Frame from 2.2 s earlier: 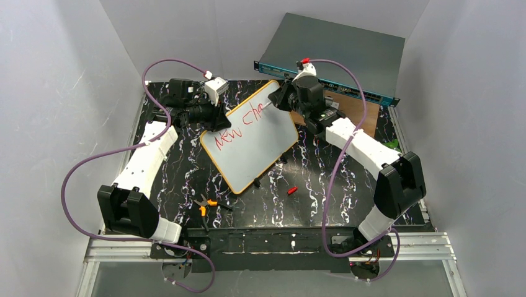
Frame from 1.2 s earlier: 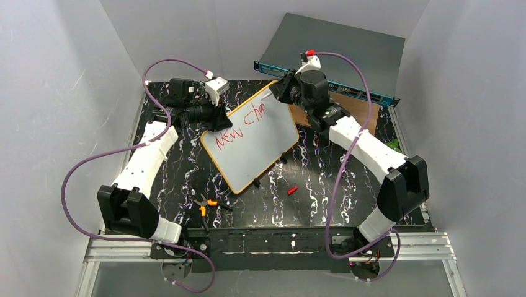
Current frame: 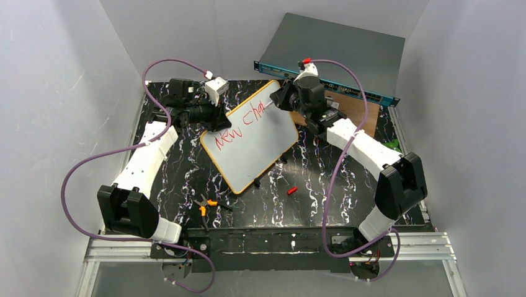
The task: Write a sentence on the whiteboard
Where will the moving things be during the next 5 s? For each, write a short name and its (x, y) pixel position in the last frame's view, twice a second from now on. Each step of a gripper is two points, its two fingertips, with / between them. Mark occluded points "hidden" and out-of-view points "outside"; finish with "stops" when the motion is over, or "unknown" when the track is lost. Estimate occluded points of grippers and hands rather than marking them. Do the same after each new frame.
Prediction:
white marker with red tip: (274, 101) (269, 91) (270, 91) (274, 97) (278, 101) (279, 99) (281, 93) stops
robot's right gripper: (271, 95)/(274, 95) (268, 85)/(271, 85) (271, 84)/(273, 85) (275, 88)/(277, 89) (277, 96)/(279, 97) (276, 94)/(279, 95) (284, 84)/(286, 85) stops

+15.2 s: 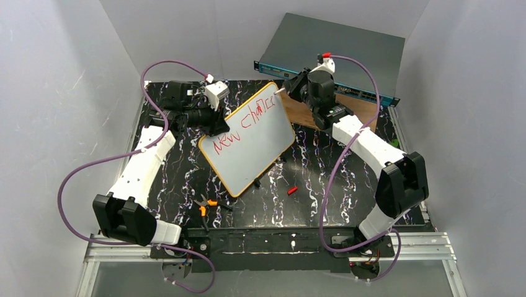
white marker with red tip: (285, 88) (288, 92) (290, 95) (291, 99) (290, 101) (288, 100) (291, 101) (298, 119) (285, 136) (263, 148) (251, 154)
robot's right gripper: (285, 82)/(287, 83) (288, 88)/(290, 89) (291, 88)/(293, 89) (292, 94)/(294, 95) (290, 95)/(292, 96) (286, 94)/(289, 95) (290, 91)/(293, 92) (298, 121)/(300, 122) (276, 133)/(278, 133) (253, 146)/(255, 145) (245, 148)/(247, 148)

